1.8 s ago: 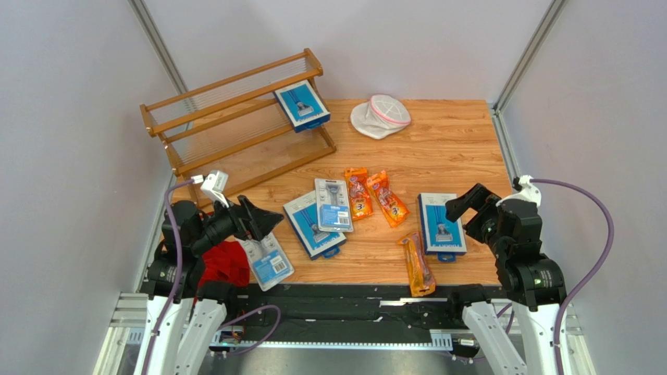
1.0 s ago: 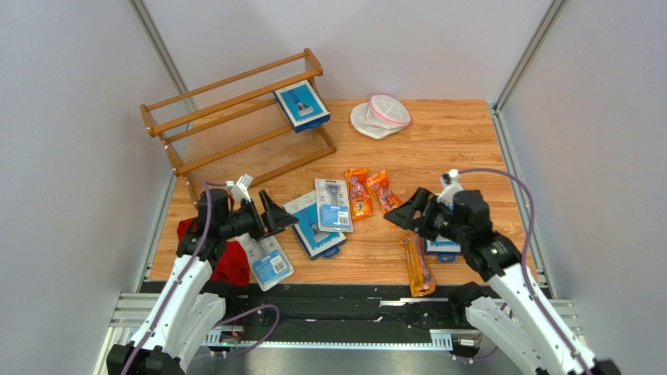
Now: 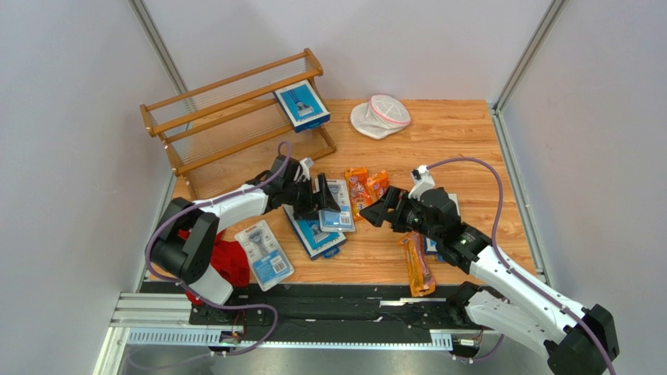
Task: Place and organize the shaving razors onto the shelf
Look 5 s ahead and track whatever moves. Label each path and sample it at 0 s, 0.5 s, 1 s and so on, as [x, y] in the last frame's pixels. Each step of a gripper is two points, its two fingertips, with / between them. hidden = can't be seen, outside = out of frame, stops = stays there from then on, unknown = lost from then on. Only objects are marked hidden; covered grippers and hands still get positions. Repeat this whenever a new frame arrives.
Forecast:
blue razor box: [315, 225] [315, 225] [315, 225] [315, 225] [315, 225] [317, 220] [316, 215] [310, 213] [315, 213] stops
clear razor blister pack: [336, 205] [349, 200] [359, 197] stops
orange razor packet: [359, 194] [369, 185] [377, 179] stops
orange razor packet: [387, 199] [396, 196] [402, 194] stops
robot's left gripper: [320, 217]/[339, 210] [347, 206]/[368, 201] [320, 198]/[346, 196] [281, 241]/[306, 233] [295, 246]/[314, 234] [312, 234]/[324, 219] [317, 225]/[319, 222] [306, 224]/[309, 223] [309, 232]/[312, 231] [315, 226]/[317, 226] [307, 225]/[318, 225]
robot's right gripper: [360, 212]/[381, 216] [363, 215]/[383, 219] [362, 214]/[382, 218] [332, 208]/[352, 212] [323, 212]/[343, 216] [323, 214]/[341, 220] [321, 215]/[338, 222] [327, 209]/[343, 214] [323, 209]/[333, 214] [321, 209]/[329, 213] [322, 210]/[323, 211]

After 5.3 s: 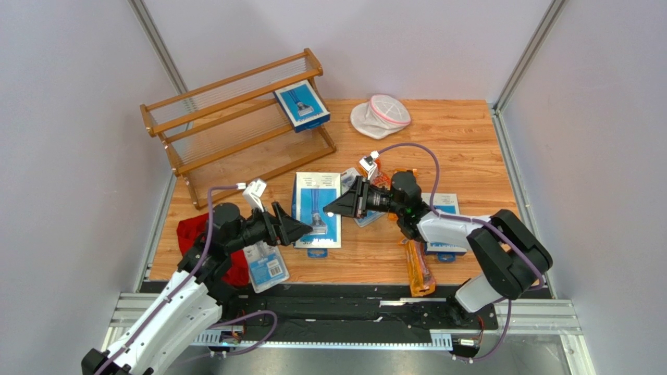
blue razor box: [317, 211] [320, 211] [322, 212] [325, 213] [314, 194] [298, 170] [283, 154] [276, 148] [273, 134] [271, 126] [268, 125]
robot's left gripper: [297, 226]/[311, 227] [301, 236]/[308, 237] [303, 237]/[307, 237] [302, 235]/[305, 234] [298, 226]/[302, 224] [283, 194]/[286, 190] [273, 181]/[274, 176] [267, 174]/[268, 169] [266, 162]/[267, 157] [264, 150]/[265, 145] [260, 150]/[261, 145]
robot's right gripper: [324, 208]/[325, 209] [327, 207]/[329, 208] [329, 207]/[331, 208] [351, 196]/[364, 198] [361, 195]/[378, 199] [361, 196]/[378, 200] [361, 197]/[378, 201] [360, 198]/[377, 202] [331, 190]/[345, 192] [303, 179]/[311, 182] [281, 167]/[283, 168]

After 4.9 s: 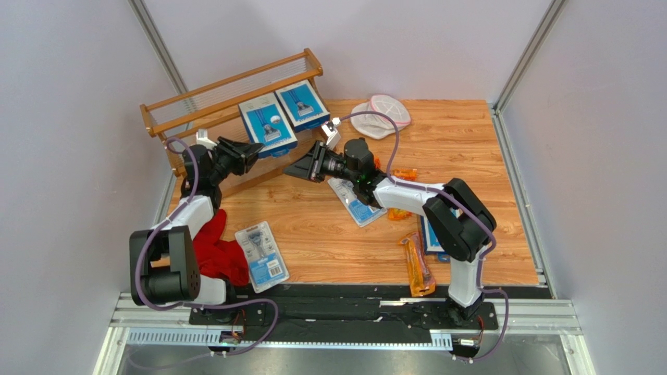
robot's left gripper: [260, 150]/[261, 144] [261, 149]/[262, 143] [261, 148]/[263, 141] [261, 148]/[263, 138] [261, 154]/[265, 144] [256, 160]/[262, 152] [251, 190]/[260, 183] [254, 213]/[264, 207] [254, 219]/[271, 210] [261, 216]/[278, 209] [295, 205]/[315, 202]
robot's right gripper: [283, 169]/[285, 170] [274, 167]/[274, 167] [272, 162]/[272, 162] [270, 162]/[271, 162] [264, 156]/[265, 157] [263, 153]/[263, 153] [263, 146]/[263, 146] [272, 161]/[273, 162] [302, 169]/[306, 169] [366, 156]/[386, 161] [405, 158]/[426, 169]

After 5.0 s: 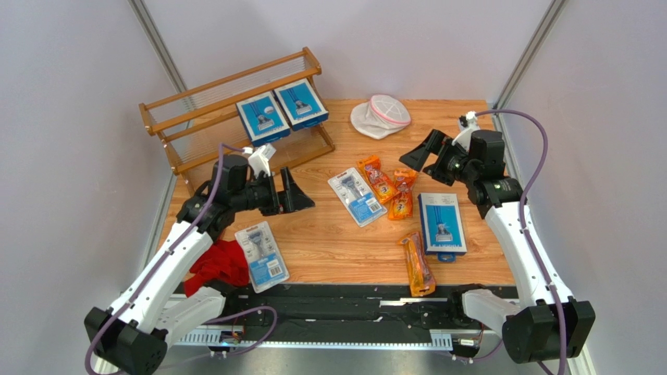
blue razor box: [442, 225] [442, 225] [442, 225] [438, 223] [428, 216] [427, 216] [427, 216] [421, 213] [413, 212] [412, 208] [418, 191]
clear razor blister pack: [356, 196] [356, 196] [356, 196] [356, 196] [356, 196] [356, 196] [356, 196] [352, 194] [344, 191] stops
orange razor packet: [377, 179] [377, 179] [377, 179] [377, 179] [377, 179] [377, 179] [377, 179] [373, 178] [364, 175] stops
orange razor packet: [402, 194] [402, 194] [402, 194] [402, 194] [402, 193] [402, 192] [402, 192] [396, 190] [389, 187] stops
robot's left gripper: [293, 207]/[313, 204] [338, 201]/[361, 200] [367, 206]/[390, 205] [364, 214]/[386, 213] [374, 218]/[394, 216] [396, 210]/[413, 209] [396, 219]/[413, 218] [394, 224]/[410, 223] [388, 226]/[400, 224] [397, 223]/[397, 223] [401, 207]/[401, 207]
robot's right gripper: [402, 158]/[423, 168] [446, 174]/[466, 194] [450, 203]/[470, 224] [440, 212]/[459, 232] [425, 214]/[444, 230] [430, 214]/[451, 230] [433, 207]/[452, 222] [421, 201]/[437, 212] [412, 203]/[428, 212] [413, 206]/[428, 214] [419, 187]/[438, 197]

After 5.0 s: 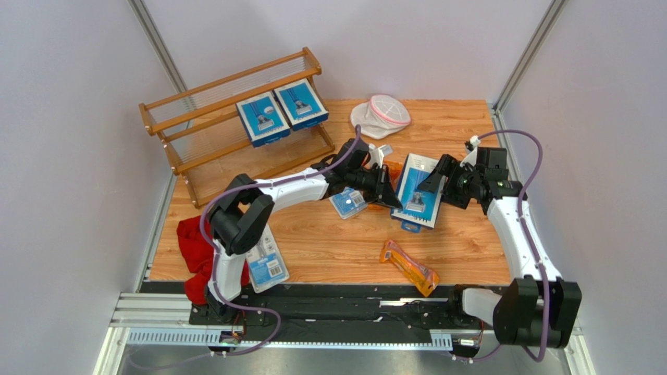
blue razor box: [419, 192] [396, 169] [395, 162] [393, 159] [392, 157] [390, 168] [360, 174] [287, 177] [229, 183] [218, 170] [218, 154]
robot's left gripper: [401, 207]/[401, 207] [382, 189]/[382, 189] [385, 182]/[385, 182] [382, 183]/[382, 183] [380, 182]/[380, 182] [358, 186]/[373, 180] [289, 179]/[311, 178] [252, 169]/[276, 168] [235, 174]/[260, 175] [232, 177]/[258, 178] [230, 181]/[256, 182]
robot's right gripper: [419, 187]/[438, 197] [416, 191]/[429, 204] [393, 193]/[401, 202] [394, 185]/[399, 194] [391, 183]/[393, 187] [389, 191]/[392, 195] [366, 196]/[371, 200] [290, 196]/[296, 198] [240, 194]/[246, 195] [227, 181]/[232, 184] [225, 169]/[230, 173]

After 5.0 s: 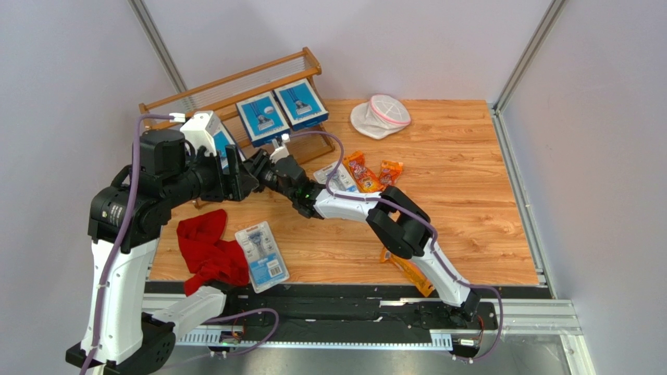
blue razor box: [218, 153] [222, 145] [223, 140] [224, 140] [224, 141] [225, 141] [225, 141] [224, 140] [222, 139] stops
robot's left gripper: [230, 181]/[256, 182] [229, 183]/[255, 185] [228, 185]/[254, 187] [229, 189]/[254, 190] [232, 196]/[257, 197] [234, 198]/[258, 200] stops
robot's right gripper: [226, 169]/[230, 173] [227, 157]/[231, 163] [229, 153]/[234, 159] [232, 152]/[241, 163] [232, 151]/[242, 162] [237, 156]/[246, 166] [238, 162]/[242, 166] [236, 164]/[237, 166] [227, 159]/[229, 161] [229, 151]/[230, 152] [229, 150]/[231, 151]

